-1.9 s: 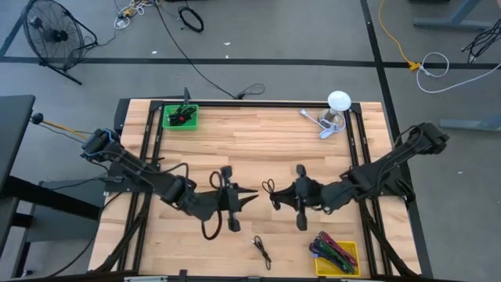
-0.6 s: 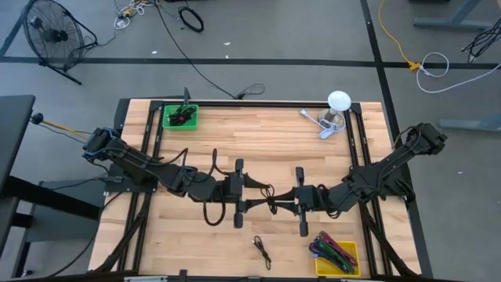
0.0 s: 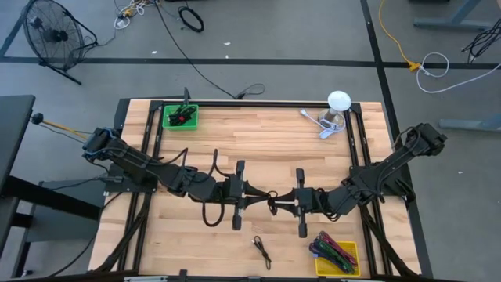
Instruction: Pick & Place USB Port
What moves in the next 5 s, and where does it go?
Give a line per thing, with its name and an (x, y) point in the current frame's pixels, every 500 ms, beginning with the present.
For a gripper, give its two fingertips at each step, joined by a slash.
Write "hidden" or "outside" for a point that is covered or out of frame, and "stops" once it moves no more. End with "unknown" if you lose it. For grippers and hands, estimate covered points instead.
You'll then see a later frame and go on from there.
black coiled USB cable: (272, 203) (261, 186) (254, 176) hidden hidden hidden hidden hidden hidden hidden hidden
robot's left gripper: (270, 194)/(270, 195) (267, 186)/(267, 187) (237, 161)/(237, 161) (199, 135)/(199, 136) (186, 128)/(186, 128) (189, 123)/(189, 123) (186, 113)/(186, 113) (183, 110)/(183, 110) (185, 114)/(185, 114) stops
robot's right gripper: (270, 204)/(270, 203) (271, 210)/(271, 198) (277, 211)/(277, 201) (279, 237)/(278, 228) (279, 251)/(276, 242) (274, 244)/(271, 235) (270, 231)/(268, 222) (270, 229)/(268, 220) (271, 228)/(269, 219) stops

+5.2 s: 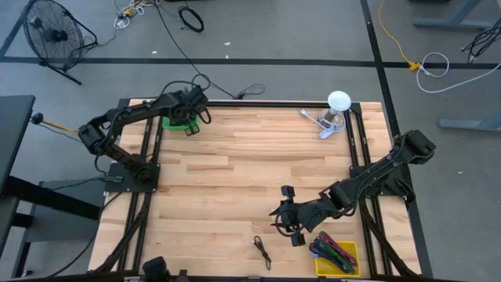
black coiled USB cable: (262, 252) (262, 252) (262, 252) (262, 252) (262, 252) (262, 252) (262, 252) (262, 252) (259, 251) (254, 246) (260, 219)
robot's left gripper: (188, 113)/(189, 115) (183, 111)/(186, 117) (199, 129)/(201, 134) (219, 162)/(219, 168) (225, 179)/(225, 185) (230, 183)/(231, 189) stops
robot's right gripper: (271, 225)/(269, 216) (272, 224)/(271, 215) (272, 224)/(271, 215) (261, 241)/(260, 233) (267, 251)/(267, 243) (268, 255)/(269, 248) (266, 254)/(266, 247) (264, 257)/(264, 250) (262, 256)/(262, 249) (259, 255)/(259, 254) (264, 232)/(264, 231)

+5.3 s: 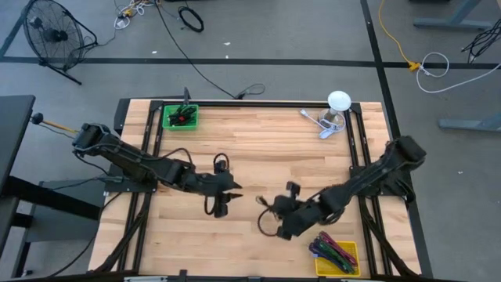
black coiled USB cable: (263, 202) (262, 200) (262, 198) (257, 189) (246, 171) hidden hidden hidden hidden hidden hidden
robot's left gripper: (241, 188)/(242, 196) (257, 185)/(257, 194) (258, 186)/(257, 194) (259, 184)/(259, 186) (249, 170)/(249, 171) (204, 141)/(205, 142) (192, 125)/(193, 126) (188, 115)/(188, 116) (187, 108)/(188, 109) (186, 116)/(187, 117) (185, 114)/(185, 116)
robot's right gripper: (270, 210)/(270, 210) (264, 195)/(264, 194) (262, 195)/(262, 194) (260, 196)/(260, 192) (274, 191)/(277, 182) (276, 216)/(277, 208) (278, 235)/(277, 227) (273, 229)/(271, 221) (270, 217)/(269, 209) stops

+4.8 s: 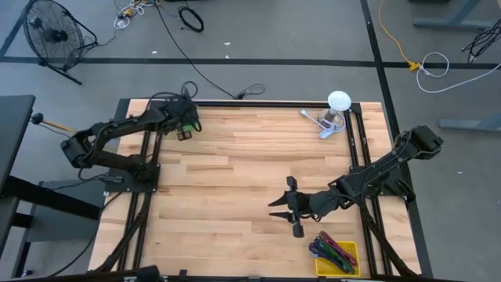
robot's left gripper: (184, 115)/(185, 116) (186, 115)/(186, 116) (184, 111)/(186, 115) (207, 116)/(209, 121) (205, 135)/(205, 140) (200, 150)/(200, 152) (200, 154)/(200, 154) (201, 164)/(201, 165) (201, 171)/(201, 172) stops
robot's right gripper: (269, 213)/(268, 205) (269, 214)/(269, 206) (269, 214)/(269, 206) (268, 196)/(268, 188) (259, 163)/(261, 156) (259, 138)/(261, 132) (285, 138)/(287, 132) (295, 148)/(297, 143) (296, 161)/(297, 156) stops

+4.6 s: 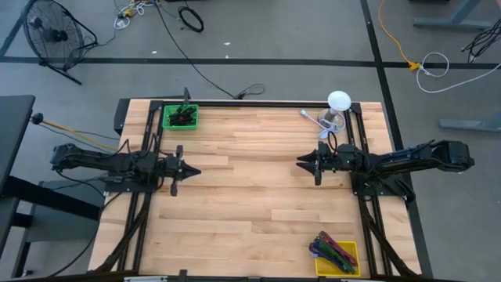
robot's left gripper: (201, 172)/(201, 173) (200, 172)/(200, 172) (195, 166)/(195, 167) (195, 166)/(195, 167) (195, 166)/(195, 167) (195, 166)/(195, 166) (196, 163)/(196, 163) (195, 164)/(195, 165) (196, 165)/(196, 165) (195, 175)/(195, 175) (194, 174)/(194, 174)
robot's right gripper: (296, 163)/(297, 159) (297, 162)/(297, 157) (311, 150)/(311, 145) (347, 144)/(344, 137) (354, 152)/(350, 145) (339, 163)/(337, 155) (316, 177)/(314, 170) stops

